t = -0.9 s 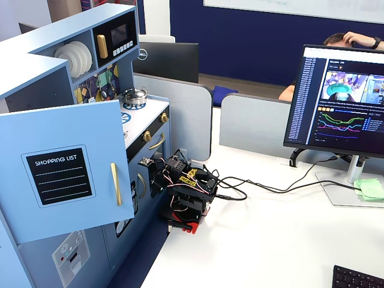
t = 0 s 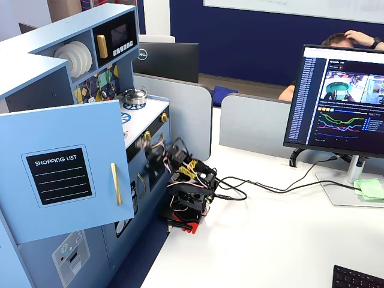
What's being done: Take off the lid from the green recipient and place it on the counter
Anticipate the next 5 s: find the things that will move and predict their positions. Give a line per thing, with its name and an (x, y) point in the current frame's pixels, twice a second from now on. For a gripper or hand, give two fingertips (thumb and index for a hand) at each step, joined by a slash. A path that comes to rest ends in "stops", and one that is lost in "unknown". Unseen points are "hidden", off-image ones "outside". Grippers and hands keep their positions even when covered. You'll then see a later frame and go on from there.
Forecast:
green lid: hidden hidden hidden hidden hidden (96, 103) (126, 108) (127, 121) stops
gripper: (148, 182)/(151, 181) (115, 122)/(116, 133) (107, 116)/(108, 126) (104, 119)/(104, 124) (104, 121)/(104, 125) (106, 103)/(107, 107) (131, 110)/(131, 115) (132, 121)/(132, 125) (137, 128)/(135, 137) (139, 171)/(141, 182) (148, 195)/(150, 198)
hand on the left: (350, 41)/(345, 37) (343, 41)/(334, 40) (342, 40)/(333, 41) (339, 39)/(330, 45) stops
hand on the right: outside outside outside outside outside outside (383, 237)/(380, 221) (381, 244)/(374, 230) outside outside outside

